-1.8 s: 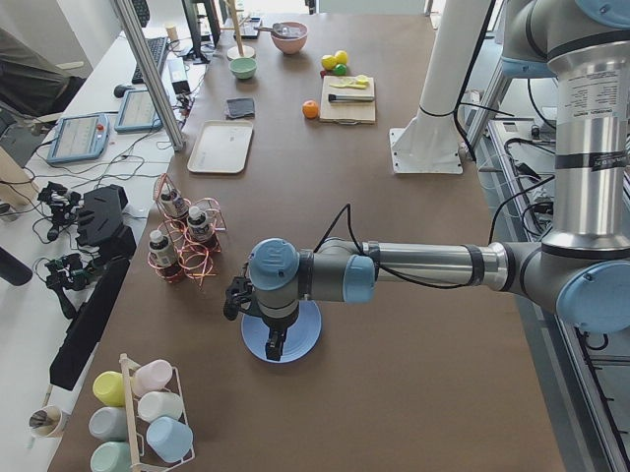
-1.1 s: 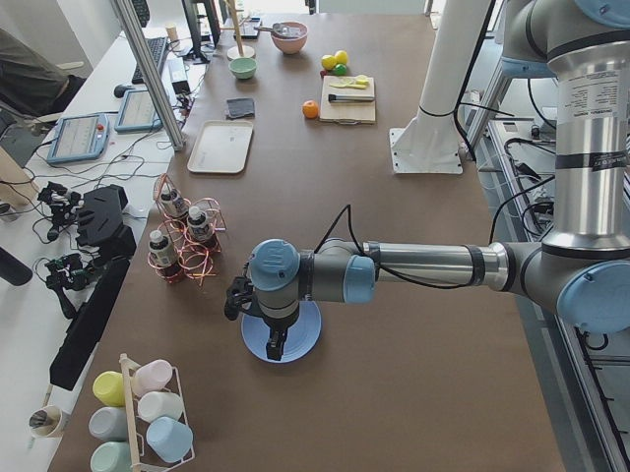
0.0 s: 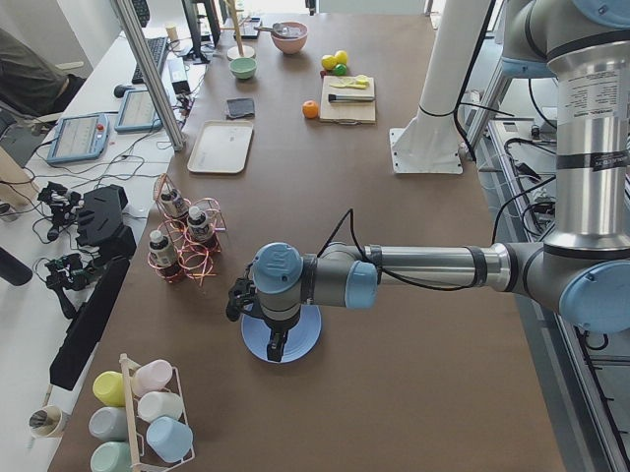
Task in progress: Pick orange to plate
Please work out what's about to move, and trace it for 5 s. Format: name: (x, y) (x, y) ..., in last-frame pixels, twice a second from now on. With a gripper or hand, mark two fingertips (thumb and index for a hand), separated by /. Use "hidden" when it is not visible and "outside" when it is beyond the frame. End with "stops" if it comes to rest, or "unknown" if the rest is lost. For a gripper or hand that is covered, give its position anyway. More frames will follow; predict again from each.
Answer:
blue plate: (282, 324) (282, 324) (282, 324) (282, 324) (282, 324) (282, 324) (278, 304) (274, 276) (281, 237) (298, 190) (315, 146)
robot's left gripper: (279, 353)/(289, 317) (279, 366)/(289, 330) (272, 380)/(280, 345) (269, 377)/(278, 344) (273, 374)/(281, 344) (277, 372)/(284, 345) (279, 364)/(283, 348) (270, 325)/(271, 323) (274, 243)/(274, 241) (298, 185)/(298, 184) (320, 167)/(320, 166)
robot's right gripper: (314, 17)/(310, 10) (316, 18)/(312, 12) (316, 19)/(312, 12) (316, 19)/(312, 12) (316, 20)/(312, 14) (316, 20)/(312, 14) (316, 20)/(312, 14) (311, 19)/(308, 14) (303, 30)/(301, 24) (302, 55)/(301, 47) (308, 84)/(307, 76)

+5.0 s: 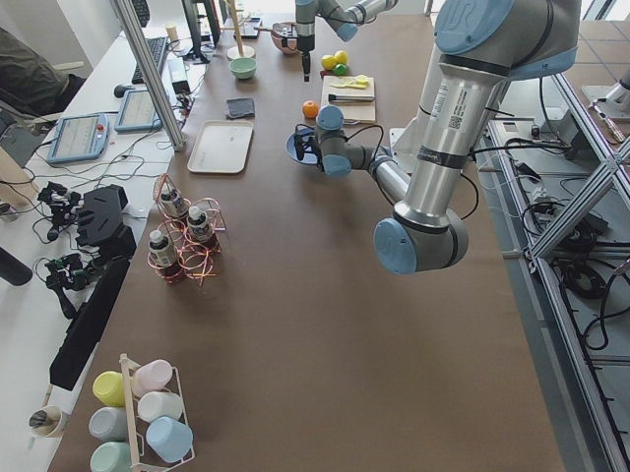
blue plate: (314, 147) (321, 146) (327, 146) stops
orange: (310, 109) (310, 109) (310, 109) (309, 106) (307, 104) (314, 115) (321, 128) (329, 141) stops
robot's left gripper: (318, 167)/(318, 166) (331, 165)/(331, 164) (332, 165)/(332, 164) (333, 168)/(332, 161) (333, 168)/(330, 152) (313, 177)/(312, 158) (301, 195)/(302, 174) (298, 202)/(298, 180) (298, 204)/(298, 181) (293, 205)/(293, 182) (268, 228)/(273, 203)
robot's right gripper: (307, 82)/(307, 74) (314, 103)/(314, 93) (313, 113)/(312, 102) (310, 120)/(309, 110) (308, 115)/(307, 107) (314, 122)/(314, 113) (323, 145)/(324, 135) (327, 154)/(327, 144) (328, 155)/(329, 144) (314, 136)/(315, 125) (294, 73)/(293, 65)

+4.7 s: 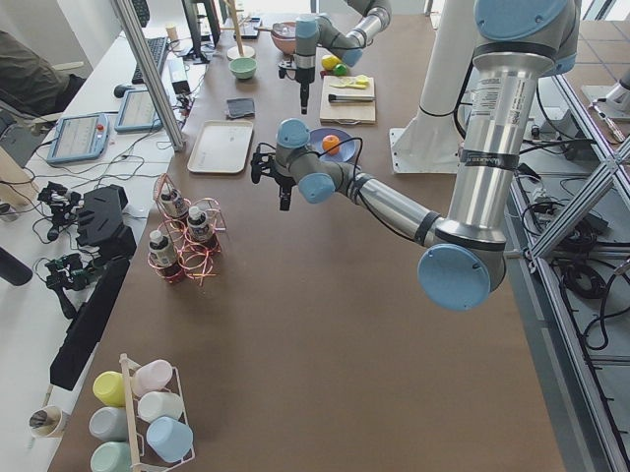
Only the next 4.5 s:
hand on the left: outside outside outside outside outside outside outside (36, 9)/(44, 13) (28, 28)/(36, 30) (23, 43)/(30, 44)
robot's left gripper: (283, 209)/(285, 185) (264, 250)/(271, 223) (271, 310)/(280, 276) (295, 352)/(303, 314) (298, 359)/(306, 320) (290, 355)/(300, 317) stops
robot's right gripper: (305, 116)/(305, 106) (294, 53)/(292, 45) (307, 14)/(303, 7) (318, 10)/(314, 2) (322, 8)/(318, 0) stops

